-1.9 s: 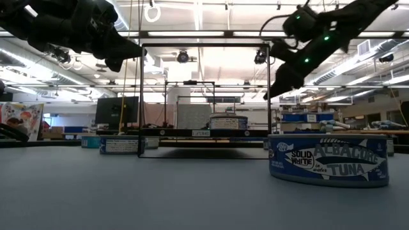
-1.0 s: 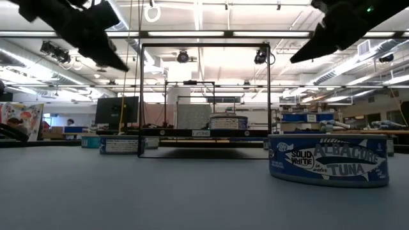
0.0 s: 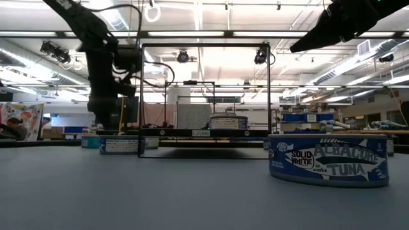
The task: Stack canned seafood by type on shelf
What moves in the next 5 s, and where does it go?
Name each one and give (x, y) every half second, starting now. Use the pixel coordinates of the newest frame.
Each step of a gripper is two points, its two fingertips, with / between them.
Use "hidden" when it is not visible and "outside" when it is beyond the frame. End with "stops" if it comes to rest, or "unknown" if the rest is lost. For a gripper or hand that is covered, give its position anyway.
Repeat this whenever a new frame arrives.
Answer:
teal seafood can: (95, 142) (94, 142) (94, 142) (95, 139) (90, 126) (104, 104) (148, 78) (176, 86) (203, 96) (225, 105) (223, 109)
robot's left gripper: (108, 127)/(108, 129) (102, 138)/(102, 142) (101, 138)/(101, 141) (92, 140)/(92, 140) (86, 124)/(86, 124) (91, 100)/(91, 100) (145, 71)/(145, 71) (186, 71)/(186, 71) (208, 88)/(208, 88) (221, 99)/(221, 99) (221, 106)/(221, 106)
robot's right gripper: (291, 50)/(291, 50) (292, 51)/(292, 51) (292, 51)/(292, 51) (294, 48)/(294, 48) (294, 47)/(294, 47) (292, 43)/(292, 43) (291, 42)/(291, 42) (292, 42)/(291, 42) (292, 42)/(292, 42) stops

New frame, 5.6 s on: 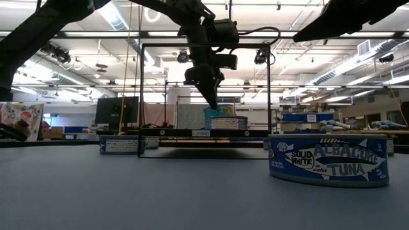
robot's left gripper: (215, 108)/(215, 108) (215, 105)/(213, 106) (236, 78)/(236, 78) (267, 55)/(267, 55) (274, 60)/(274, 60) (254, 45)/(254, 45) (191, 15)/(191, 15) (151, 41)/(151, 41) (150, 45)/(150, 45) (144, 12)/(144, 12) (129, 96)/(129, 96)
robot's right gripper: (294, 39)/(294, 39) (294, 39)/(294, 40) (297, 44)/(296, 45) (295, 42)/(295, 42) (294, 47)/(294, 47) (291, 60)/(291, 60) (290, 58)/(290, 58) (286, 50)/(286, 50) (285, 40)/(285, 40) (284, 33)/(284, 33) (283, 31)/(283, 31)

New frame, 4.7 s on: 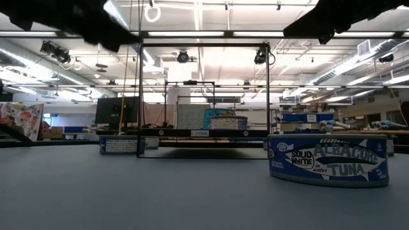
dark blue tuna can: (121, 144) (121, 144) (121, 146) (83, 148) (45, 151) (23, 156) (19, 157) (16, 157) (16, 156) (22, 132) (60, 105)
robot's left gripper: (142, 40)/(142, 40) (128, 117)/(128, 117) (119, 141)/(119, 141) (78, 145)/(78, 145) (51, 146)/(51, 146) (39, 138)/(39, 138) outside outside outside outside outside
robot's right gripper: (284, 33)/(284, 33) (281, 24)/(281, 24) (283, 26)/(283, 26) (285, 24)/(285, 24) (272, 9)/(272, 9) (258, 14)/(258, 14) (239, 25)/(239, 25) (238, 24)/(238, 24) (238, 24)/(238, 24) (239, 24)/(239, 24) (246, 13)/(244, 17)

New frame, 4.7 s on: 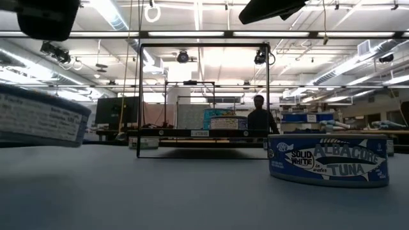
dark blue tuna can: (26, 117) (83, 97) (152, 66) (197, 45) (203, 41) (203, 40) (205, 34) (206, 12) hidden hidden hidden
robot's left gripper: outside (45, 63)/(45, 63) (156, 0)/(156, 0) (189, 4)/(189, 4) outside outside outside outside outside outside outside
robot's right gripper: (243, 20)/(242, 21) (246, 13)/(244, 17) (251, 50)/(245, 48) (227, 31)/(223, 17) (215, 36)/(212, 25) (214, 32)/(211, 26) (219, 25)/(215, 20) outside outside outside outside

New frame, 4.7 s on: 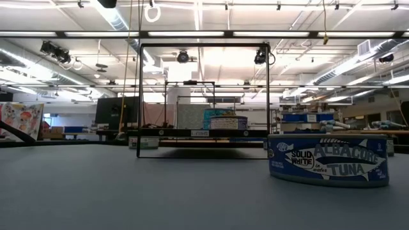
dark blue tuna can: hidden hidden hidden (243, 76) (242, 90) (236, 100) (232, 104) (234, 106) (234, 106) (232, 107) (230, 109)
robot's right gripper: outside (254, 23)/(251, 14) (245, 69)/(242, 61) (248, 76)/(246, 69) (249, 87)/(247, 80) (241, 106)/(238, 96) (241, 114)/(237, 101) (242, 116)/(236, 96) (238, 115)/(231, 96) (234, 112)/(226, 97) (233, 105)/(226, 93)

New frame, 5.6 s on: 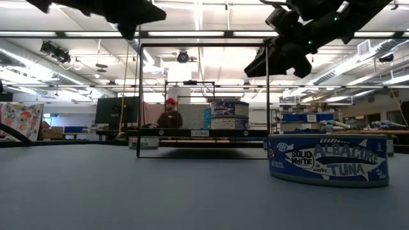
robot's left gripper: (165, 15)/(165, 15) (175, 57)/(175, 57) (181, 96)/(181, 96) (187, 109)/(187, 109) (193, 118)/(193, 118) (195, 117)/(195, 117) (197, 115)/(197, 115) (201, 120)/(201, 120) (208, 119)/(208, 119) (202, 113)/(202, 113) (203, 112)/(203, 112)
robot's right gripper: (246, 75)/(244, 71) (250, 85)/(250, 85) (248, 94)/(248, 94) (241, 109)/(241, 109) (238, 117)/(238, 117) (239, 118)/(239, 118) (239, 115)/(239, 115) (240, 104)/(240, 104) (243, 109)/(243, 109) (248, 114)/(248, 114) (248, 113)/(248, 113)

